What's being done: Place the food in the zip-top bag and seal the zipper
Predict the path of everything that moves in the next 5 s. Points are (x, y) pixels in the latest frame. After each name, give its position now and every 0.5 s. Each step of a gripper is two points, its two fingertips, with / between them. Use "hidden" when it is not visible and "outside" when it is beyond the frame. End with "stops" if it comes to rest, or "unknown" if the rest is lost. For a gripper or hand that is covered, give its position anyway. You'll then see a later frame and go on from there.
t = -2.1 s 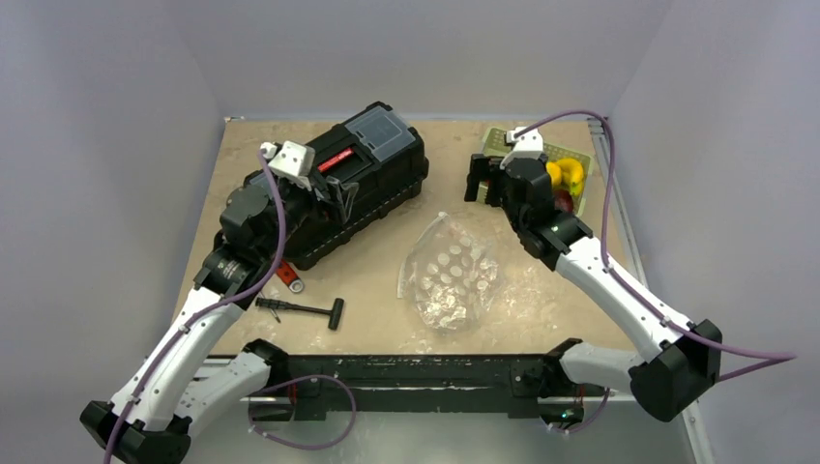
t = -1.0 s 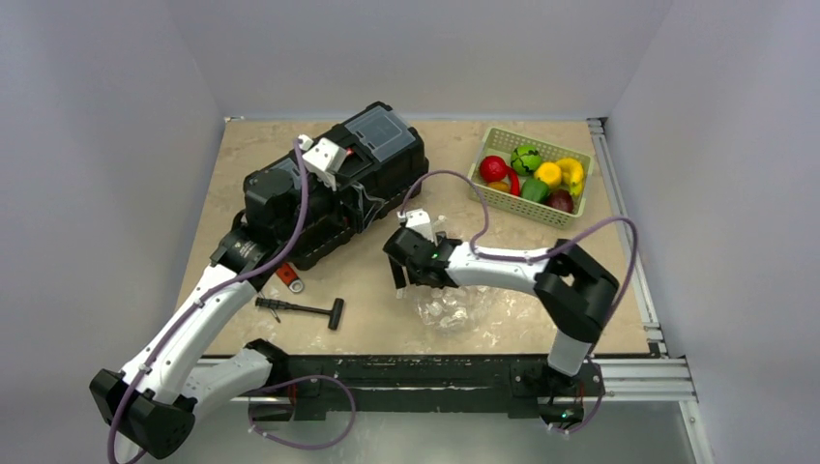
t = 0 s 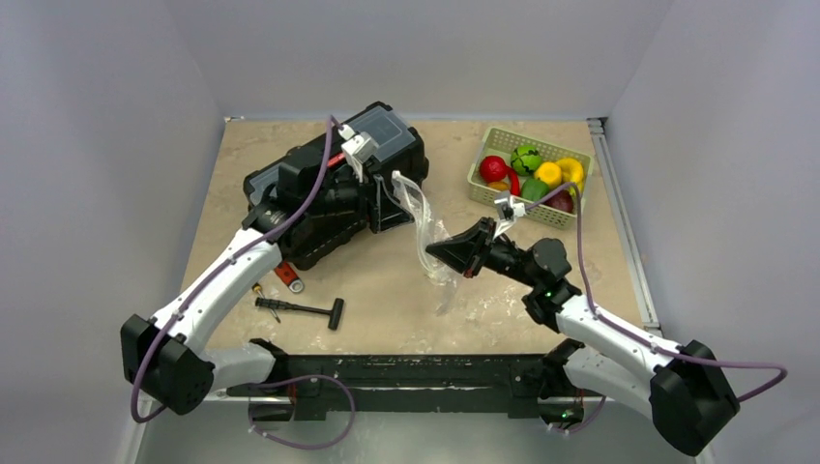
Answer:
clear dotted zip-top bag: (430, 244) (436, 241) (435, 243) (433, 245) (431, 246) (423, 235) (403, 236) (400, 240) (398, 240) (393, 247) (390, 251)
robot's left gripper: (400, 203)/(413, 216) (401, 189)/(411, 196) (402, 198)/(410, 200) (407, 205)/(412, 205) (412, 208)/(412, 208) (410, 205)/(410, 205) (410, 212)/(410, 212) (410, 216)/(410, 216) (409, 214)/(409, 214) (394, 210)/(408, 216) (389, 214)/(405, 222)
robot's right gripper: (427, 248)/(427, 248) (434, 246)/(434, 246) (428, 252)/(428, 252) (428, 252)/(428, 252) (423, 258)/(423, 258) (420, 264)/(435, 253) (416, 233)/(440, 226) (418, 224)/(437, 223) (424, 222)/(424, 222) (414, 224)/(414, 224) (410, 229)/(410, 229)

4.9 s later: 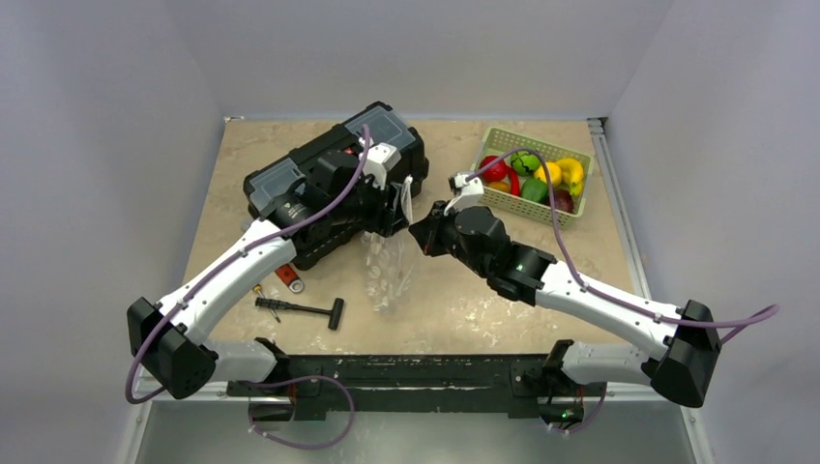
yellow banana bunch: (570, 176) (570, 176) (570, 176) (570, 176) hidden hidden hidden hidden hidden hidden (451, 219)
green bell pepper: (534, 190) (534, 190) (534, 190) (534, 190) (534, 190) (534, 190) (534, 191) hidden hidden hidden (528, 172)
red apple: (493, 168) (493, 168) (493, 168) (493, 168) (493, 168) (493, 168) (493, 168) (499, 156) (505, 145) stops
red chili pepper: (514, 182) (514, 182) (514, 182) (514, 182) (514, 182) (514, 182) (514, 182) (513, 171) (512, 162) stops
green striped round vegetable: (525, 159) (525, 159) (525, 159) (525, 159) (525, 159) (524, 159) (523, 159) hidden hidden hidden (538, 147)
small orange-brown food piece: (498, 185) (498, 185) (498, 185) hidden hidden hidden (498, 185) (496, 171) (495, 159) stops
robot's left gripper: (390, 214)/(407, 222) (388, 218)/(394, 221) (386, 220)/(386, 220) (396, 229)/(396, 229) (397, 230)/(397, 230) (398, 230)/(398, 230) (401, 232)/(401, 232) (402, 233)/(402, 233) (402, 234)/(402, 234) (403, 234)/(403, 234) (392, 223)/(392, 223)
robot's right gripper: (411, 227)/(411, 227) (412, 231)/(412, 231) (441, 235)/(441, 235) (430, 225)/(439, 224) (496, 171)/(524, 182) (545, 161)/(574, 175) (558, 175)/(585, 185) (574, 184)/(575, 184) (571, 172)/(573, 173) (524, 190)/(527, 191) (479, 237)/(483, 236)

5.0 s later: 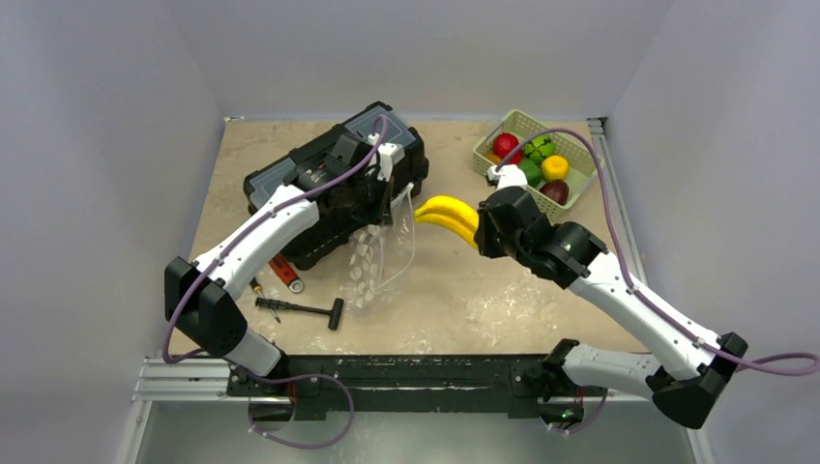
clear dotted zip-top bag: (382, 251) (383, 255) (385, 256) (393, 256) (400, 258) (401, 264) (400, 255) (400, 257) (397, 262) stops
yellow banana bunch: (451, 219) (424, 242) (409, 255) (401, 259) (394, 264) (400, 270) (402, 260) (401, 262) (391, 263) (386, 263) (381, 265)
robot's left gripper: (392, 223)/(392, 223) (393, 224)/(393, 224) (397, 227)/(397, 227) (407, 230)/(407, 230) (419, 240)/(419, 240) (419, 241)/(419, 241) (401, 229)/(401, 229) (402, 229)/(402, 229) (393, 234)/(393, 234) stops
robot's right gripper: (480, 237)/(483, 236) (462, 255)/(466, 253) (444, 250)/(447, 247) (428, 261)/(430, 257) (422, 252)/(426, 246) (419, 246)/(442, 232) (432, 233)/(463, 226) (482, 199)/(515, 203) (508, 177)/(538, 191) (520, 155)/(546, 173) (512, 167)/(534, 184)

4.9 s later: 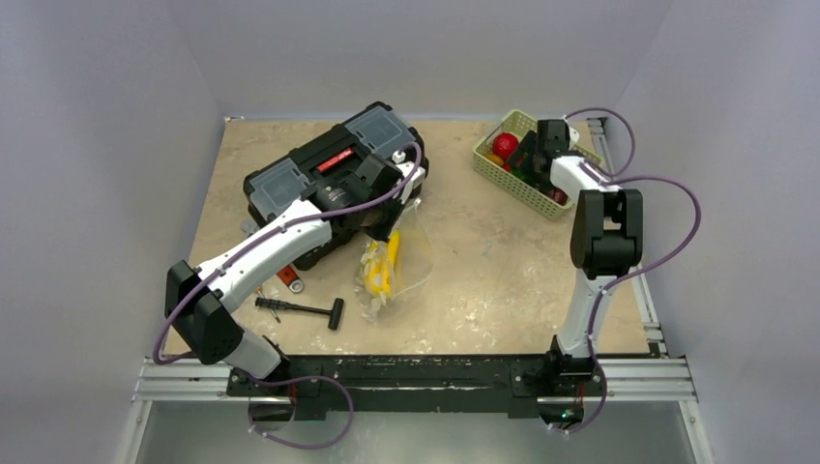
green bell pepper: (528, 172) (528, 172) (506, 167) (447, 217) (419, 246) (411, 253) (396, 265) (389, 270) stops
robot's right gripper: (512, 166)/(535, 183) (522, 166)/(534, 176) (498, 173)/(514, 180) (443, 247)/(455, 237) (409, 273)/(422, 264) (409, 264)/(427, 258) (411, 257)/(435, 250) (440, 219)/(468, 216) (500, 172)/(532, 187) (531, 174)/(559, 192) (542, 169)/(567, 187)

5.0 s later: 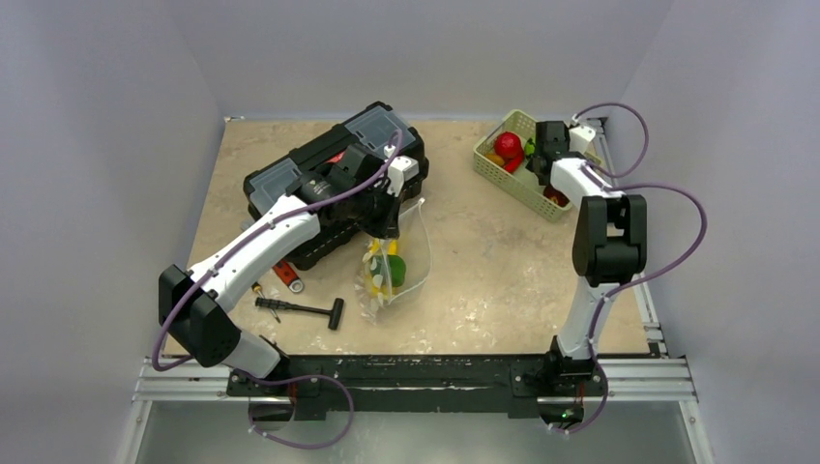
dark red fruit: (556, 194) (554, 194) (552, 191) hidden (429, 226) (415, 243) (406, 260) (410, 263) stops
robot's right gripper: (544, 171)/(569, 188) (540, 192)/(561, 204) (536, 186)/(555, 196) (513, 168)/(535, 177) (440, 223)/(458, 212) (400, 276)/(416, 261) (403, 269)/(427, 253) (407, 258)/(433, 244) (450, 186)/(481, 189) (474, 162)/(498, 174) (487, 147)/(511, 159)

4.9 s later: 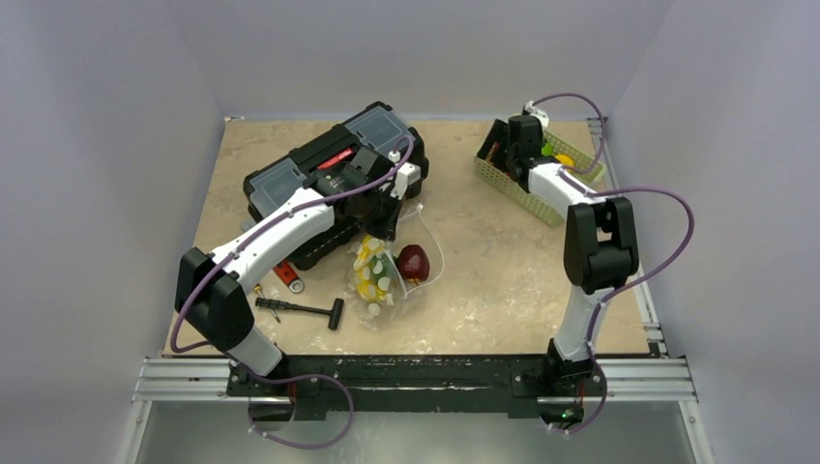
yellow banana bunch: (372, 270) (372, 270) (372, 270) (372, 270) (372, 270) (372, 270) (376, 271) (385, 273) (388, 272) (387, 272) (379, 274)
red apple: (506, 150) (504, 151) (502, 150) (508, 141) (505, 160) (467, 224) (422, 247) (416, 249) (425, 257) (435, 268) (430, 277)
robot's right gripper: (484, 150)/(508, 162) (500, 126)/(526, 138) (489, 142)/(512, 152) (490, 148)/(508, 157) (503, 151)/(523, 159) (461, 225)/(480, 225) (402, 260)/(422, 250) (404, 250)/(431, 241) (400, 242)/(431, 232) (412, 241)/(425, 236) (405, 248)/(419, 243)

